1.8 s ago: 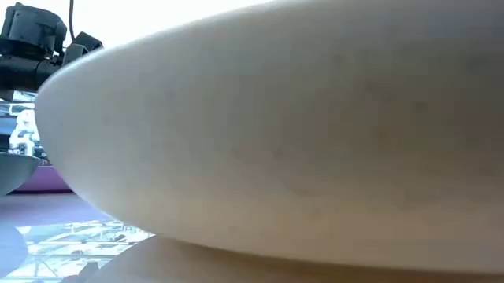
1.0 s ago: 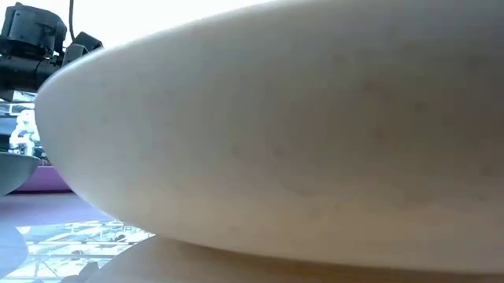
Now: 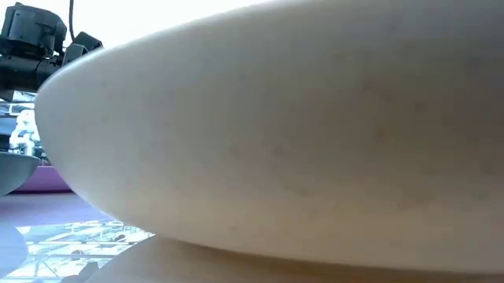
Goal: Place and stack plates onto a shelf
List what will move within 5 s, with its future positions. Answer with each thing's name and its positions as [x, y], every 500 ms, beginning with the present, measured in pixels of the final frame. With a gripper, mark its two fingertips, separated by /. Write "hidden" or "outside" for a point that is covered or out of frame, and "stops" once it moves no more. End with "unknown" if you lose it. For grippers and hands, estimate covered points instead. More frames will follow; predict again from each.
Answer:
black robot gripper: [118, 98]/[134, 94] [118, 98]/[134, 94] [118, 98]/[134, 94] [118, 98]/[134, 94] [118, 98]/[134, 94] [118, 98]/[134, 94] [118, 98]/[134, 94] [118, 98]/[134, 94] [121, 96]/[135, 86] [130, 93]/[140, 72] [134, 106]/[146, 83]

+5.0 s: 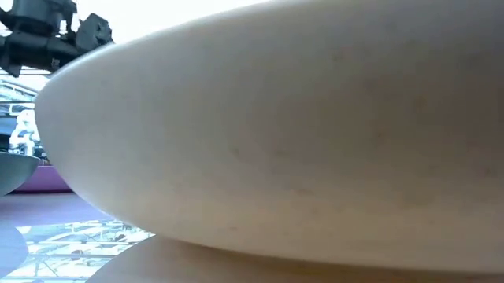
black robot gripper: [134, 106]/[146, 83] [114, 140]/[129, 122] [107, 156]/[122, 142] [109, 160]/[122, 150] [142, 126]/[154, 118] [209, 83]/[220, 75] [287, 56]/[299, 48] [325, 51]/[337, 43] [340, 42]/[352, 34] [330, 39]/[339, 31] [311, 31]/[319, 24]

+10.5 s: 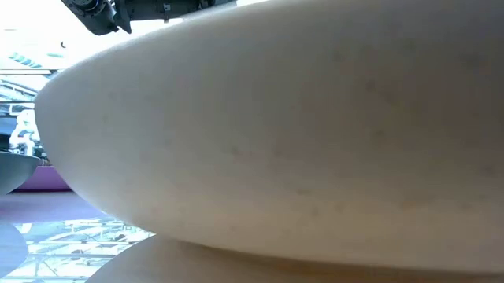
purple plate: [63, 179] [63, 179] [63, 179] [63, 179] [63, 179] [62, 177] [60, 173] [59, 170] [158, 95] hidden hidden
black robot gripper: [311, 31]/[319, 24] [311, 31]/[319, 24] [238, 74]/[257, 63] [159, 116]/[185, 107] [114, 157]/[142, 152] [105, 172]/[129, 169] [102, 171]/[120, 169] [99, 169]/[112, 169] [195, 99]/[207, 97] [307, 35]/[319, 31] [324, 45]/[335, 38]

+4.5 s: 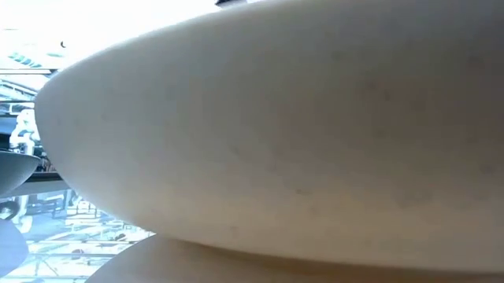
black robot gripper: [307, 35]/[319, 31] [324, 45]/[335, 38] [327, 57]/[339, 49] [327, 59]/[339, 51] [318, 53]/[330, 45] [307, 46]/[319, 38] [291, 46]/[303, 38] [272, 50]/[284, 42] [259, 53]/[271, 44] [249, 56]/[261, 46] [238, 58]/[250, 47]

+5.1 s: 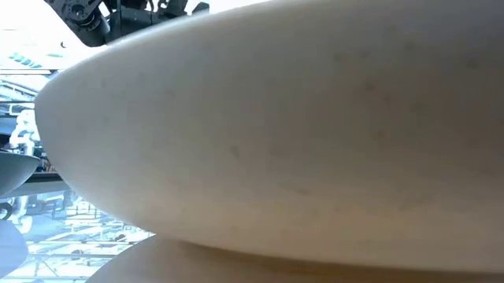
black robot gripper: [236, 59]/[248, 47] [236, 59]/[248, 47] [254, 47]/[264, 31] [268, 31]/[276, 12] outside outside outside outside outside outside outside

